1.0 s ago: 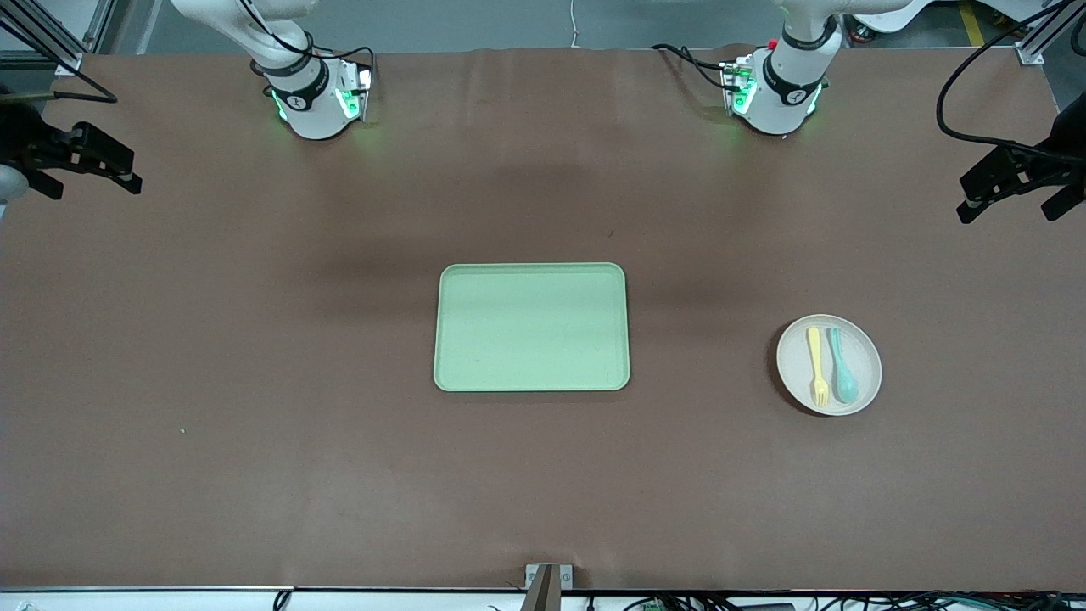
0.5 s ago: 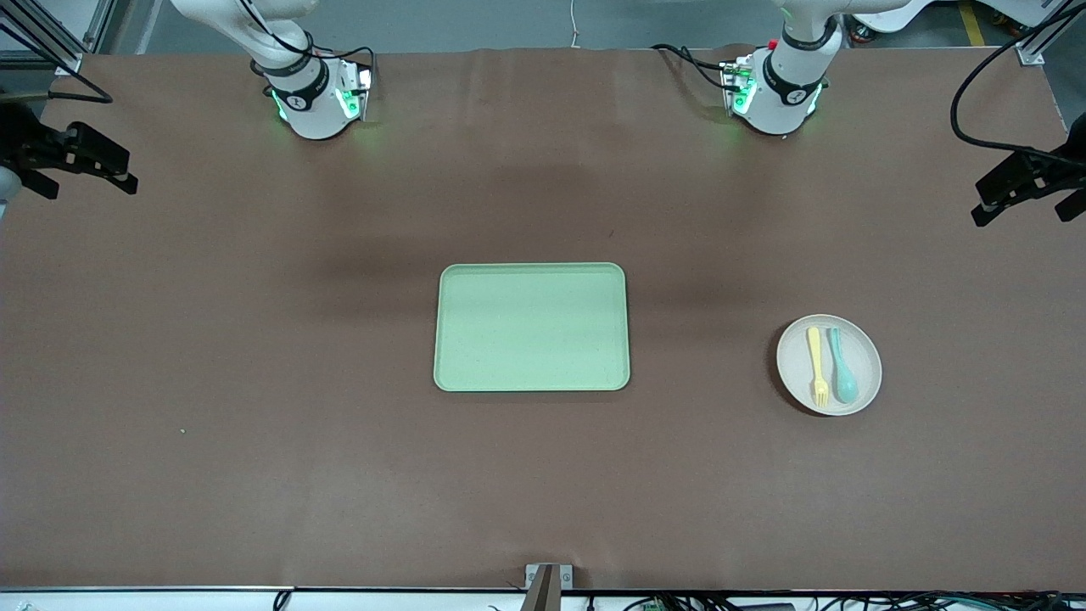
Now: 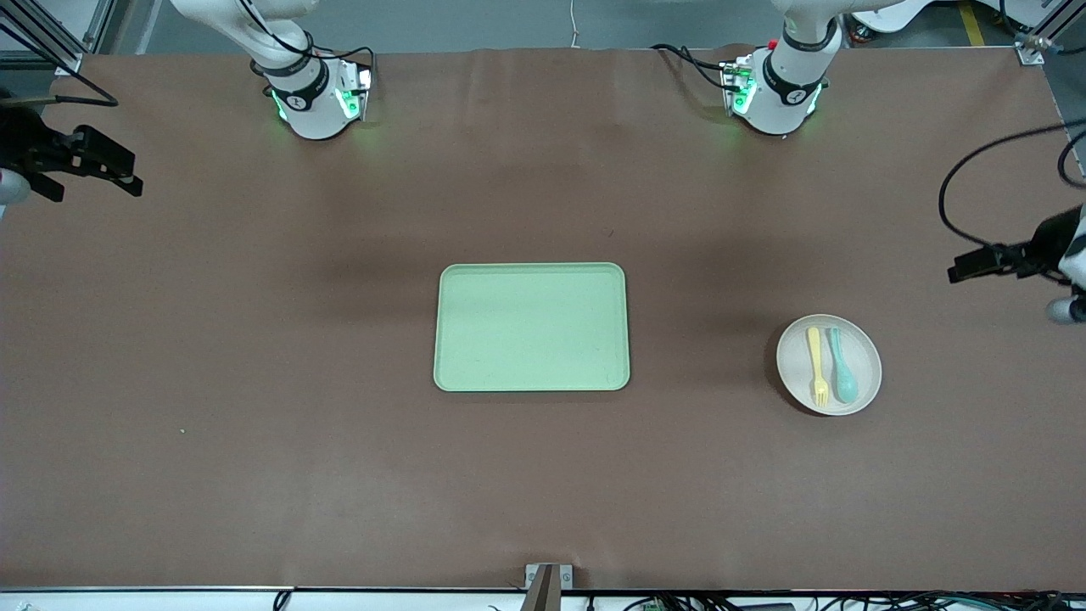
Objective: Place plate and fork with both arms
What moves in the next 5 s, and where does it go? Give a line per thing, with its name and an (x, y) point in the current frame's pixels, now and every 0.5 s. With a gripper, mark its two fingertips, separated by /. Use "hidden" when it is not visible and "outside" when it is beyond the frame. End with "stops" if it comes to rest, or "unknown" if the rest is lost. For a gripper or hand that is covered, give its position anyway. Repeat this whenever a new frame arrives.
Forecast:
beige round plate: (830, 365) (830, 365) (830, 365) (827, 367) (820, 374) (777, 369) (693, 353) (610, 337) (559, 328) stops
yellow fork: (816, 367) (816, 367) (816, 367) (814, 369) (808, 375) (766, 371) (685, 355) (605, 339) (555, 329) stops
teal spoon: (842, 367) (842, 367) (842, 367) (840, 369) (834, 375) (792, 371) (709, 354) (627, 338) (575, 328) stops
robot's left gripper: (953, 277)/(1014, 273) (920, 335)/(955, 336) (871, 361)/(896, 362) (872, 364)/(879, 365) (870, 369)/(871, 369) (836, 378)/(838, 378) (679, 365)/(681, 365) (612, 336)/(614, 336) (604, 320)/(607, 321) (612, 342)/(640, 343) (716, 376)/(757, 372)
robot's right gripper: (66, 195)/(139, 190) (72, 198)/(144, 192) (73, 200)/(145, 194) (76, 203)/(147, 197) (74, 204)/(146, 198) (75, 205)/(146, 200) (89, 215)/(159, 209) (114, 231)/(183, 226) (320, 294)/(379, 290) (483, 319)/(530, 317) (530, 314)/(566, 314)

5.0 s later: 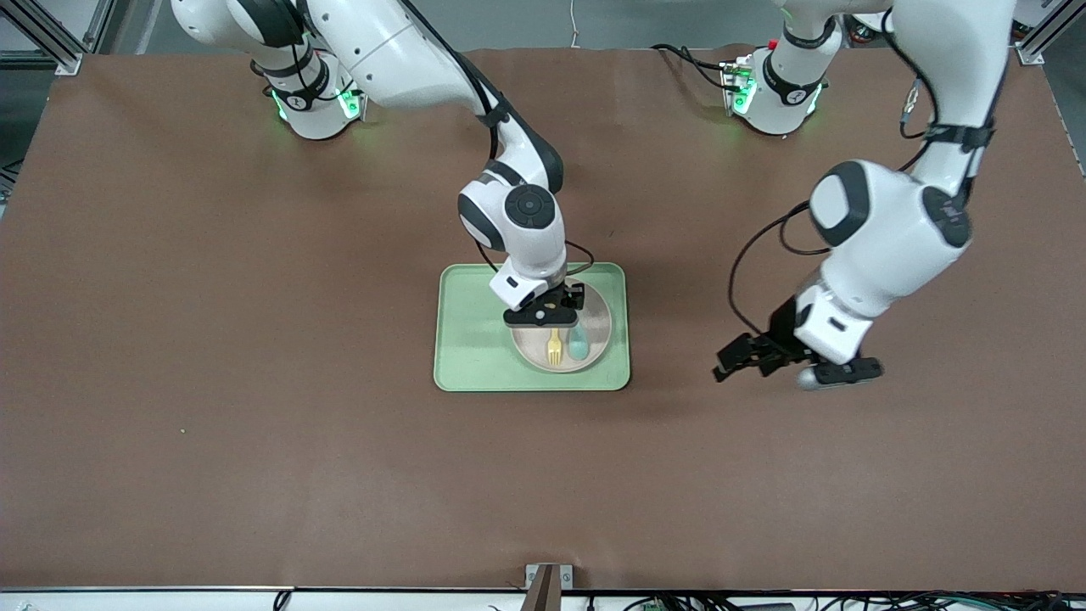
yellow fork: (555, 329) (555, 329) (550, 330) (514, 335) (476, 337) stops
robot's left gripper: (716, 376)/(757, 372) (840, 338)/(892, 330) (915, 261)/(979, 257) (943, 240)/(1015, 241) (959, 235)/(1034, 236) (952, 231)/(1026, 233) (946, 219)/(1018, 222) (942, 219)/(1015, 222) (927, 220)/(1000, 224) stops
robot's right gripper: (530, 314)/(566, 314) (544, 314)/(563, 313) (546, 314)/(556, 314) (513, 311)/(524, 312) (473, 319)/(483, 320) (470, 313)/(491, 315) (435, 293)/(480, 300) (253, 249)/(308, 255) (95, 212)/(156, 207) (40, 196)/(107, 187) outside/(70, 173)

